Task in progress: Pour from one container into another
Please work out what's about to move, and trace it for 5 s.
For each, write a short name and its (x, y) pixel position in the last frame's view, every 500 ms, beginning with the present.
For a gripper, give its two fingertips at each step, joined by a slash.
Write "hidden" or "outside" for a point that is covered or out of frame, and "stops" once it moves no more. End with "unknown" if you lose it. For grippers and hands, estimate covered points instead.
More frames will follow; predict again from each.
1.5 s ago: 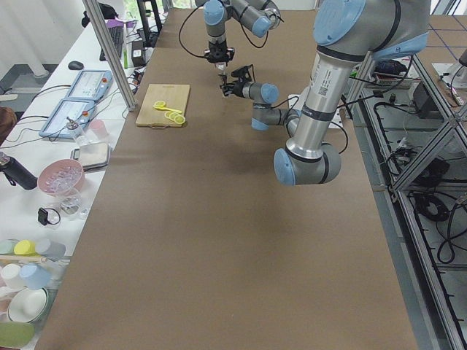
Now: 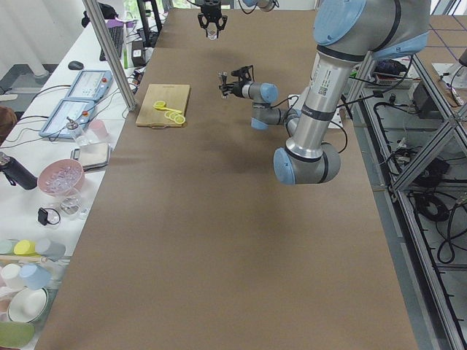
small clear glass: (212, 33) (212, 32) (212, 31) (214, 36) (217, 41) (218, 46) (220, 51) (219, 56) (218, 61) stops
steel jigger: (223, 85) (220, 86) (218, 87) (213, 89) (208, 93) (206, 101) (205, 112) (207, 125) (209, 136) (207, 140) (207, 143)
robot's left gripper: (221, 88)/(223, 86) (219, 88)/(222, 87) (216, 89)/(219, 87) (212, 91)/(215, 89) (207, 92)/(210, 90) (201, 102)/(203, 100) (201, 117)/(204, 115) (207, 135)/(208, 132) (206, 140)/(207, 136) (203, 145)/(203, 141) (202, 146)/(202, 142)
robot's right gripper: (218, 42)/(209, 41) (215, 37)/(207, 35) (216, 39)/(208, 37) (218, 43)/(211, 40) (220, 48)/(213, 46) (223, 54)/(216, 53) (224, 58)/(217, 58) (222, 61)/(215, 61) (222, 66)/(215, 66) (222, 70)/(214, 69) (221, 71)/(214, 71)

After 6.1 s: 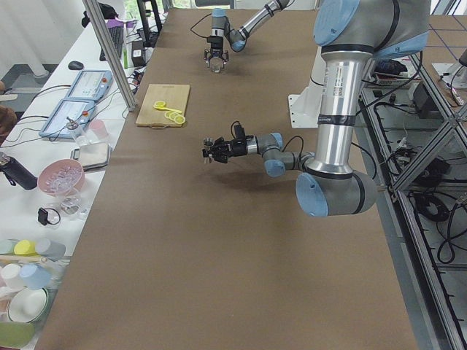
steel jigger: (208, 150) (216, 151) (221, 152) (224, 153) (226, 153) (226, 154) (228, 156) stops
robot's left gripper: (203, 155)/(203, 152) (210, 155)/(210, 152) (215, 156)/(215, 153) (219, 157)/(219, 154) (221, 157)/(220, 154) (222, 158)/(222, 153) (223, 160)/(223, 152) (225, 160)/(224, 151) (229, 160)/(229, 146) (235, 158)/(235, 143) (236, 149)/(236, 134)
robot's right gripper: (224, 70)/(210, 69) (221, 66)/(208, 64) (216, 53)/(202, 52) (207, 41)/(195, 39) (201, 35)/(193, 31) (202, 30)/(196, 24) (207, 24)/(204, 17) (216, 15)/(217, 9) (229, 12)/(231, 6) stops

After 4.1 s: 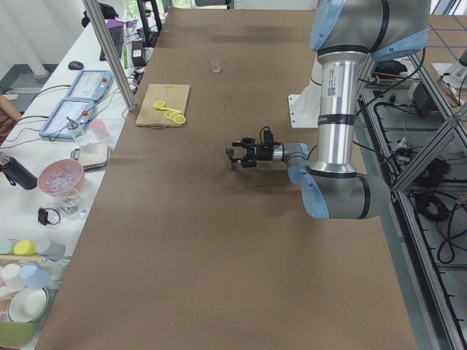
robot's left gripper: (230, 160)/(230, 146) (235, 156)/(236, 141) (236, 146)/(236, 131) (233, 130)/(234, 116) (215, 103)/(219, 93) (182, 103)/(190, 94) (157, 131)/(167, 119) (159, 175)/(165, 157) (189, 228)/(192, 205) (219, 261)/(219, 235) (227, 249)/(226, 223)

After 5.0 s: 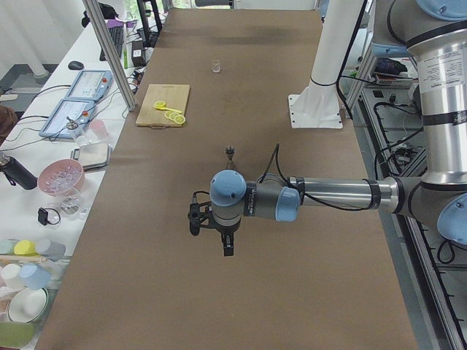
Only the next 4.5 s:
robot's left gripper: (227, 251)/(226, 225) (222, 248)/(222, 222) (220, 255)/(220, 230) (219, 257)/(218, 232) stops

